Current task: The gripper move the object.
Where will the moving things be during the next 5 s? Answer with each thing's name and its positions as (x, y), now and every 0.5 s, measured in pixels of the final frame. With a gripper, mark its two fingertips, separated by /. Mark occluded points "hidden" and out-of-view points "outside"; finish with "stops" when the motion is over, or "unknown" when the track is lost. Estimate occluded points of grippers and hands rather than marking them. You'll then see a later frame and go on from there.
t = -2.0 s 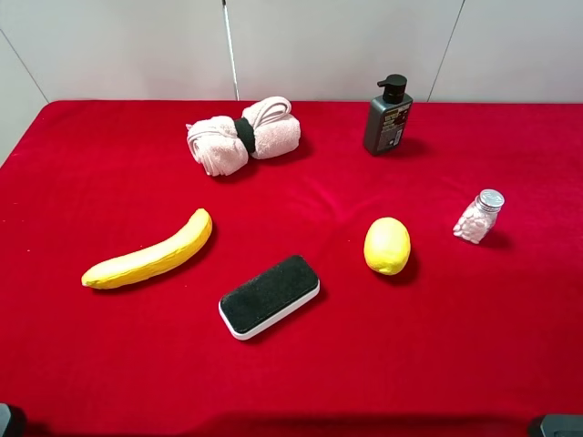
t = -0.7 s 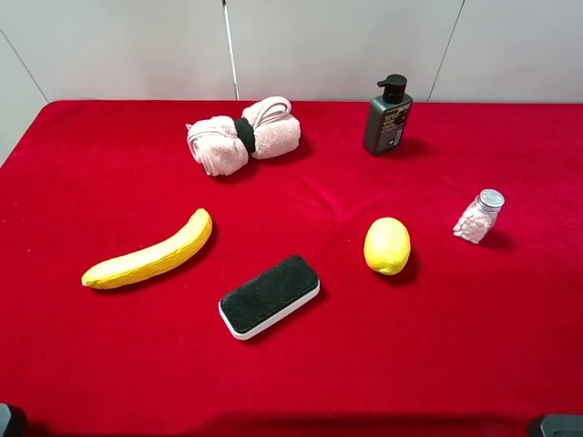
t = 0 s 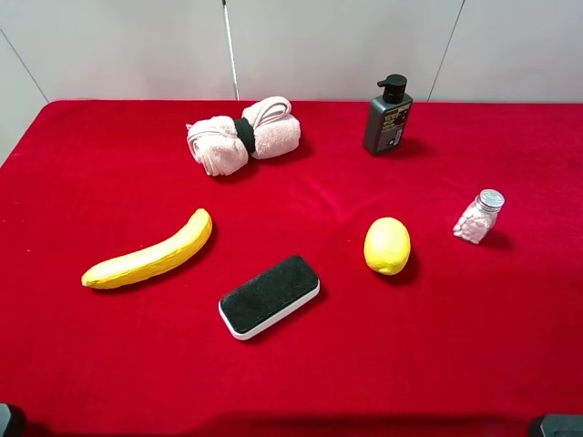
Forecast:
black robot gripper: outside outside outside outside (516, 171)/(572, 198) (489, 179)/(535, 196) (467, 190)/(503, 201) (453, 202)/(481, 210) (445, 213)/(470, 219) (440, 221)/(463, 226) (444, 223)/(466, 228)

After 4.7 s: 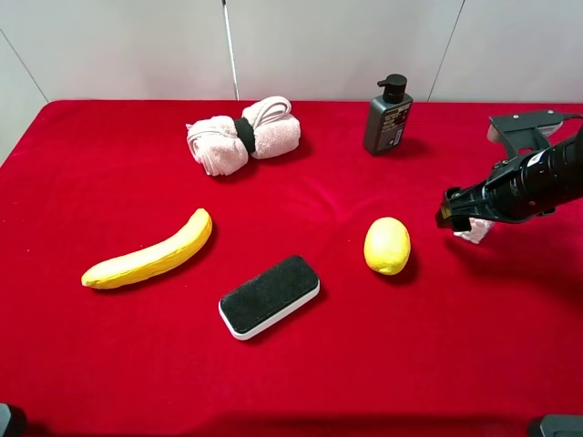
small glass jar of white tablets with silver lid: (478, 217) (478, 217) (477, 217) (476, 216) (476, 216) (482, 199) (490, 172) (438, 147) (386, 123) (340, 143) (306, 163)
black robot gripper: (439, 224)/(462, 229) (448, 223)/(470, 227) (455, 222)/(477, 225) (457, 221)/(480, 225) (458, 221)/(481, 224) (463, 204)/(488, 202) (468, 177)/(496, 170) (417, 155)/(444, 147) (366, 133)/(393, 124) (323, 153)/(344, 143) (290, 171)/(308, 160)

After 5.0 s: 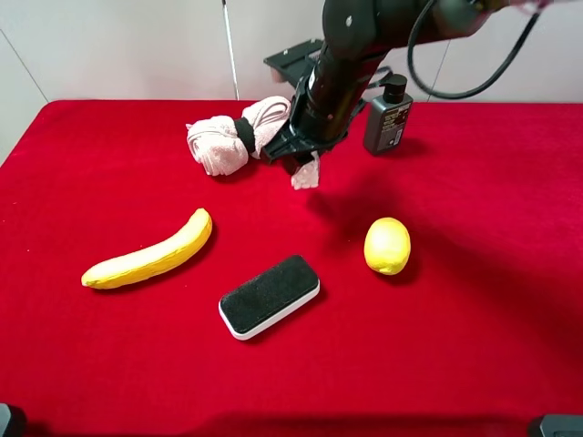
small glass jar of white tablets with silver lid: (306, 163) (305, 170) (304, 177) stops
black robot gripper: (290, 171)/(308, 160) (289, 179)/(307, 167) (289, 186)/(306, 175) (285, 194)/(301, 183) (276, 198)/(292, 187) (280, 185)/(297, 174) (295, 161)/(316, 147) (360, 164)/(394, 142) (434, 194)/(491, 174) (520, 271)/(570, 284) (557, 312)/(581, 334)

